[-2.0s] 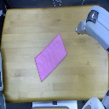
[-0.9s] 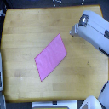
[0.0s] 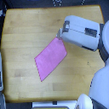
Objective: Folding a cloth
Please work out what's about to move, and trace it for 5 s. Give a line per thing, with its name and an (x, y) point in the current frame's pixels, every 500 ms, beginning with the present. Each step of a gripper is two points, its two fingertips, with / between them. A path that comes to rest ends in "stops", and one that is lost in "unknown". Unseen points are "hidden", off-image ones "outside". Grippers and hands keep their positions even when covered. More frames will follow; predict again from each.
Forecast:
pink cloth: (51, 57) (51, 57) (51, 57) (51, 57) (51, 57) (51, 56) (52, 56) (51, 56) (51, 56) (49, 58) (47, 60)
robot gripper: (59, 40)/(67, 39) (56, 41)/(64, 40) (56, 44)/(64, 43) (58, 46)/(63, 44) (59, 47)/(63, 45) (60, 48)/(62, 47) (60, 49)/(61, 48) (60, 47)/(61, 46) (57, 46)/(59, 45) (52, 50)/(53, 50) (47, 55)/(48, 54)

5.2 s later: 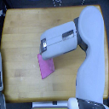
pink cloth: (46, 61) (45, 63) (44, 65) (43, 65) (43, 65) (43, 66) (43, 66) (42, 66) (42, 66) stops
robot gripper: (44, 56)/(46, 56) (43, 59)/(45, 58) (42, 61)/(44, 61) (42, 62)/(43, 62) (41, 62)/(43, 61) (41, 63)/(42, 62) (38, 64)/(41, 64) (37, 63)/(42, 63) (36, 61)/(43, 60) (35, 58)/(44, 58) (44, 48)/(54, 49)

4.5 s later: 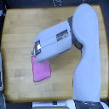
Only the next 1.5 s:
robot gripper: (35, 58)/(44, 58) (44, 48)/(54, 49) (53, 39)/(63, 40) (61, 29)/(73, 31)

